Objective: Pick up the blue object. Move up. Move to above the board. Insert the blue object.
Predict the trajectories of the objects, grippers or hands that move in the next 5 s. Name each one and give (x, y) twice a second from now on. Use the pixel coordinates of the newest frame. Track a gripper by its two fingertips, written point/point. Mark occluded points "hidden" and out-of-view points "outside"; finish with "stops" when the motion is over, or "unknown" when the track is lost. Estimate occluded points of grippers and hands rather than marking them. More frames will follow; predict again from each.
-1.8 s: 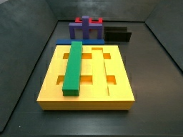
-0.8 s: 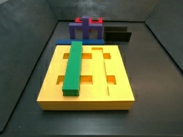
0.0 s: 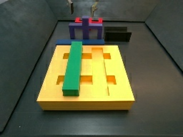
robot gripper: (72, 14)/(92, 17) (72, 19)/(89, 26) (73, 24)/(87, 33) (80, 26)/(90, 37) (84, 30)/(88, 41) (82, 33)/(82, 45) (80, 37)/(79, 49) (79, 39)/(77, 51) (78, 40)/(76, 51) (77, 40)/(75, 51) (76, 41)/(75, 49)

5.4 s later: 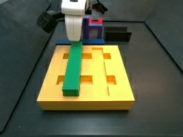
long blue bar: (80, 45) (80, 45) (79, 46) (78, 40) (76, 16) hidden hidden hidden hidden hidden hidden
robot gripper: (76, 42)/(75, 47) (75, 43)/(74, 48) (73, 43)/(72, 48) (74, 37)/(73, 42) (73, 13)/(72, 16) outside outside outside outside outside outside

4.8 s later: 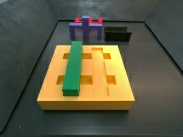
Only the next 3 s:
long blue bar: hidden (85, 1) (92, 24) (99, 42) (105, 59) (103, 64) (102, 67)
robot gripper: outside outside (80, 16)/(102, 16) (88, 36)/(108, 36) (96, 56)/(113, 56) (94, 61)/(111, 61) (93, 64)/(109, 64)

